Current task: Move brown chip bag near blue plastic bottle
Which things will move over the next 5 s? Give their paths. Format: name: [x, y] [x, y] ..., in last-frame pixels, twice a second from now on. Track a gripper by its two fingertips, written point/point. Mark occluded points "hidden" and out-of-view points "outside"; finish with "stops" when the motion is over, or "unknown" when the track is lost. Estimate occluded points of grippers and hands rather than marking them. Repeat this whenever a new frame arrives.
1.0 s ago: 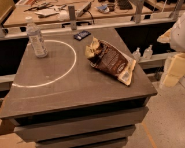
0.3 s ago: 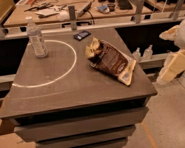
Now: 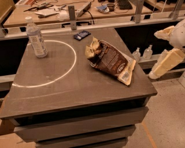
brown chip bag: [110, 60] [110, 60] [110, 60] [110, 60] [103, 55] [93, 47] [83, 39] [72, 39] [64, 40] [65, 44] [67, 49]
robot gripper with yellow fingers: [151, 76]/[155, 34] [136, 75]/[144, 39] [123, 72]/[134, 42] [113, 71]/[120, 47] [104, 62]/[109, 44] [96, 49]/[99, 38] [88, 36]/[89, 32] [76, 35]/[78, 32] [67, 36]/[69, 32] [68, 41]/[71, 32] [70, 49]/[74, 27]

